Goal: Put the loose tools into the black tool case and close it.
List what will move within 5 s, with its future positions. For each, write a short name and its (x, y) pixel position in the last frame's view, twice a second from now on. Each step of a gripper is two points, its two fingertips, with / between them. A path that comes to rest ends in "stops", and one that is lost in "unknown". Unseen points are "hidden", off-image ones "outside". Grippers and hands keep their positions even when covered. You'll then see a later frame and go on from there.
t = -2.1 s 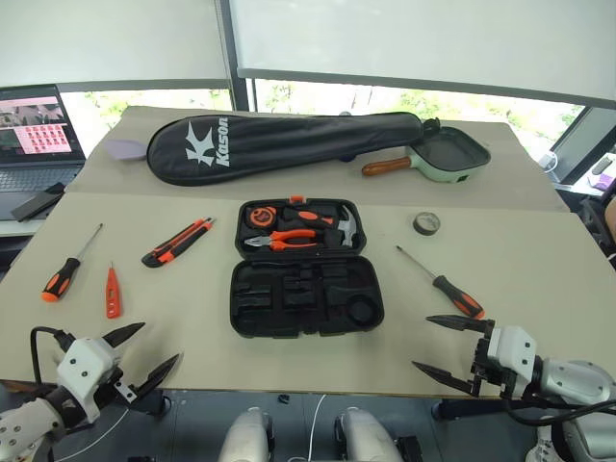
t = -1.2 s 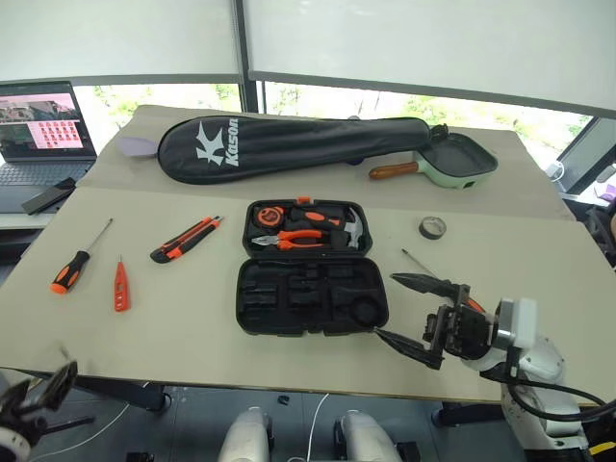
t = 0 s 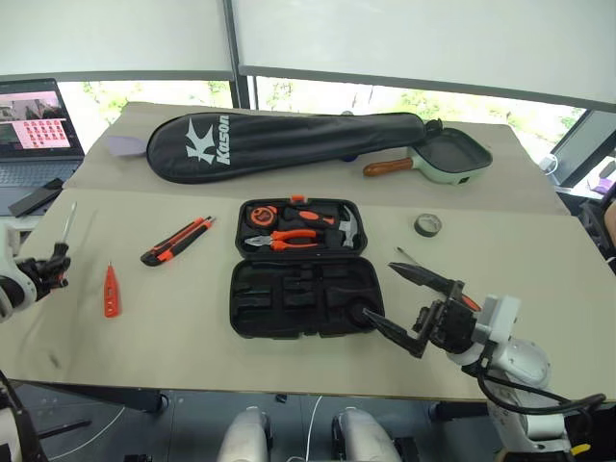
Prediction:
black and orange screwdriver: (60, 255) (272, 238) (284, 266) (283, 268) (285, 270) (288, 271) (289, 272) (285, 272) (285, 273) (282, 273) (279, 273)
black and orange screwdriver: (449, 290) (452, 291) (449, 289) (452, 290) (456, 291) (458, 293) (458, 294) (452, 292) (452, 292) (443, 288) (400, 271)
orange voltage tester pen: (112, 293) (118, 290) hidden hidden (123, 285) (128, 287) (129, 288) (121, 291) (121, 292) (119, 294) (115, 296)
orange and black utility knife: (176, 242) (182, 241) (177, 241) (181, 240) (187, 239) (191, 241) (192, 242) (185, 243) (184, 244) (182, 245) (178, 245)
left gripper: (54, 260)/(68, 258) (269, 238)/(271, 250) (284, 258)/(287, 269) (287, 257)/(290, 266) (287, 256)/(295, 265) (293, 261)/(298, 268) (293, 259)/(298, 268) (263, 249)/(276, 277) (212, 295)/(223, 341) (232, 305)/(242, 357) (233, 298)/(245, 347)
right gripper: (388, 264)/(362, 309) (424, 262)/(398, 308) (421, 269)/(396, 314) (418, 275)/(393, 319) (413, 279)/(390, 323) (411, 282)/(387, 325) (411, 282)/(387, 325) (441, 288)/(413, 326) (504, 311)/(470, 338) (482, 272)/(453, 296) (426, 263)/(410, 283)

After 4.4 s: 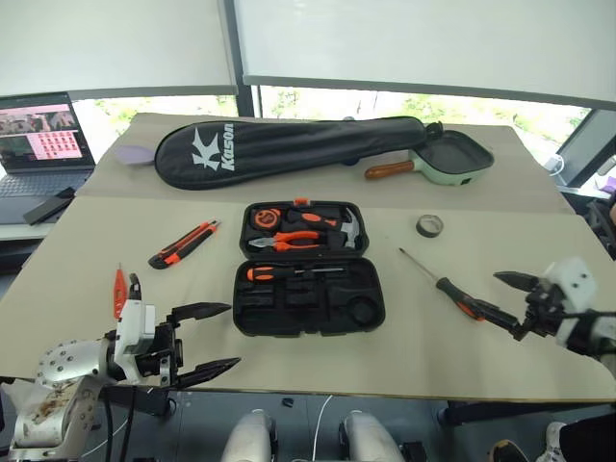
black and orange screwdriver: (451, 292) (409, 275) (367, 258) (345, 273) (338, 279) (334, 280) (329, 281) (326, 282) (333, 282) stops
left gripper: (232, 306)/(242, 359) (233, 300)/(244, 349) (234, 293)/(247, 340) (222, 300)/(240, 342) (218, 300)/(237, 342) (216, 297)/(237, 338) (215, 294)/(236, 334) (213, 294)/(236, 332) (177, 292)/(205, 326) (62, 357)/(108, 355) (62, 312)/(103, 299)
right gripper: (493, 274)/(462, 298) (437, 265)/(419, 285) (381, 255)/(375, 272) (352, 266)/(351, 281) (340, 270)/(340, 283) (329, 271)/(330, 280) (318, 271)/(321, 278) (313, 273)/(317, 280) (339, 256)/(342, 270) (387, 269)/(377, 311) (394, 252)/(379, 299)

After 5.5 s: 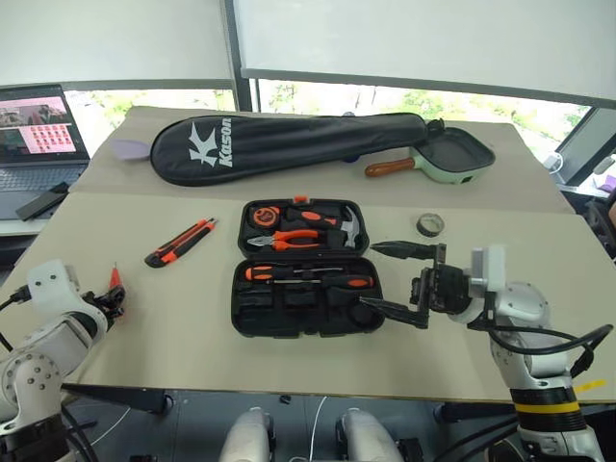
orange voltage tester pen: (115, 293) (111, 273) (276, 272) (280, 290) (274, 291) (272, 291) (278, 291) (281, 293) stops
left gripper: (109, 295)/(124, 291) (103, 280)/(118, 277) (269, 272)/(270, 281) (271, 287)/(271, 296) (267, 288)/(267, 297) (266, 288)/(266, 298) (275, 286)/(274, 302) (285, 283)/(284, 302) (293, 277)/(294, 286) (297, 283)/(298, 289) (293, 293)/(294, 300)
right gripper: (370, 246)/(359, 298) (387, 249)/(373, 298) (411, 273)/(398, 320) (416, 268)/(397, 312) (412, 265)/(394, 308) (406, 264)/(389, 309) (400, 268)/(384, 311) (400, 274)/(384, 317) (404, 282)/(387, 324) stops

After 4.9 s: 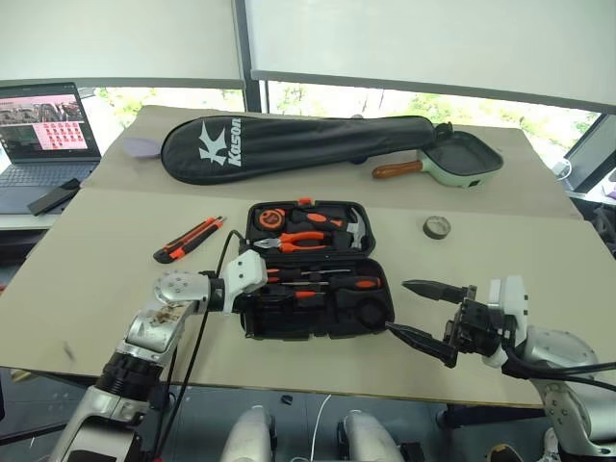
left gripper: (294, 293)/(295, 299) (289, 296)/(290, 302) (286, 289)/(287, 294) (287, 291)/(288, 296) (288, 292)/(289, 297) (282, 284)/(283, 290) (275, 285)/(276, 295) (150, 310)/(182, 323) (68, 288)/(112, 295) (139, 239)/(171, 252) (175, 234)/(193, 244)
right gripper: (401, 283)/(385, 323) (398, 283)/(381, 323) (398, 283)/(383, 323) (400, 283)/(385, 323) (400, 283)/(386, 323) (401, 283)/(386, 324) (402, 281)/(387, 321) (422, 287)/(404, 328) (431, 274)/(409, 316) (414, 243)/(391, 284) (414, 250)/(391, 290)

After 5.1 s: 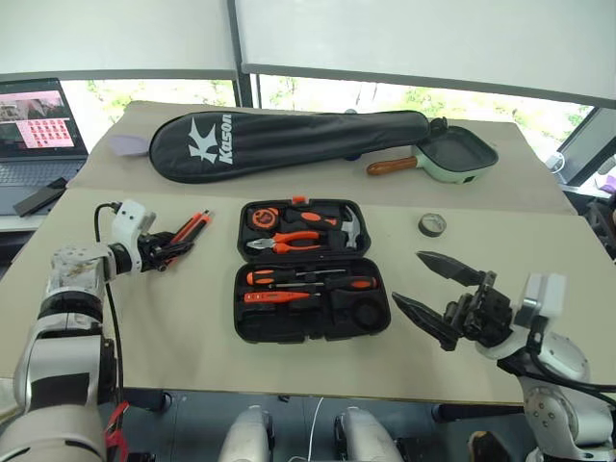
orange and black utility knife: (179, 241) (230, 256) (288, 311) (300, 316) (303, 321) (305, 321) (304, 321) stops
left gripper: (179, 235)/(193, 244) (223, 251)/(229, 271) (272, 308)/(278, 326) (289, 310)/(291, 331) (297, 310)/(300, 333) (300, 310)/(301, 321) (290, 299)/(294, 308) (263, 273)/(272, 292) (236, 247)/(251, 276) (235, 235)/(252, 269) (245, 229)/(264, 267)
right gripper: (416, 253)/(392, 293) (427, 287)/(411, 335) (429, 295)/(416, 344) (426, 290)/(410, 338) (422, 287)/(405, 333) (421, 283)/(402, 327) (433, 281)/(411, 320) (467, 277)/(439, 308) (501, 273)/(466, 295) (478, 234)/(445, 257) (430, 207)/(402, 231)

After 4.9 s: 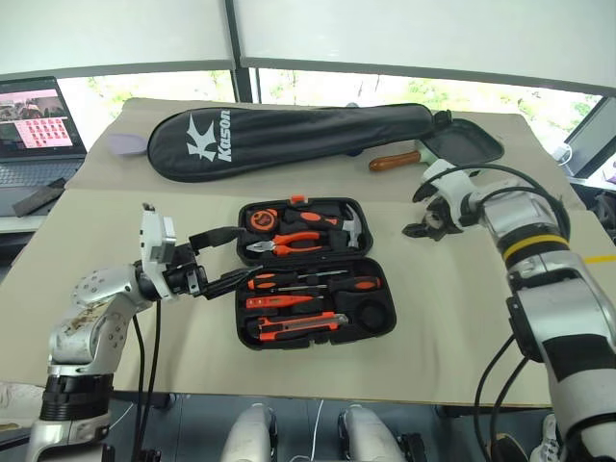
black and orange screwdriver: (285, 278) (281, 277) (280, 277) (281, 277) (285, 275) (284, 276) (284, 276) (279, 279) (275, 297) stops
black and orange screwdriver: (340, 285) (336, 284) (335, 284) (336, 284) (337, 282) (337, 282) (337, 282) (331, 288) (329, 313) stops
orange voltage tester pen: (280, 301) (277, 300) (276, 299) (276, 299) (280, 296) (279, 297) (279, 297) (272, 300) (265, 319) stops
orange and black utility knife: (301, 325) (298, 324) (297, 323) (298, 323) (300, 320) (299, 320) (299, 320) (290, 326) (280, 349) stops
roll of black tape: (435, 222) (430, 222) (426, 224) (392, 243) (368, 304) (370, 308) (371, 309) (363, 319) (358, 352) stops
black tool case: (312, 275) (309, 274) (308, 274) (308, 274) (311, 272) (310, 272) (311, 272) (304, 277) (300, 298) stops
left gripper: (245, 229)/(264, 267) (245, 230)/(264, 267) (249, 232)/(267, 270) (249, 264)/(260, 310) (256, 290)/(256, 342) (250, 285)/(254, 335) (206, 273)/(216, 282) (232, 270)/(235, 276) (238, 280)/(239, 285) (243, 272)/(243, 277) (247, 264)/(248, 268)
right gripper: (430, 206)/(402, 231) (428, 210)/(403, 233) (423, 215)/(409, 230) (393, 242)/(386, 254) (364, 307)/(358, 319) (366, 308)/(363, 320) (381, 251)/(378, 260) (370, 263)/(368, 269) (371, 291)/(370, 296) (368, 282)/(367, 288) (366, 273)/(365, 279)

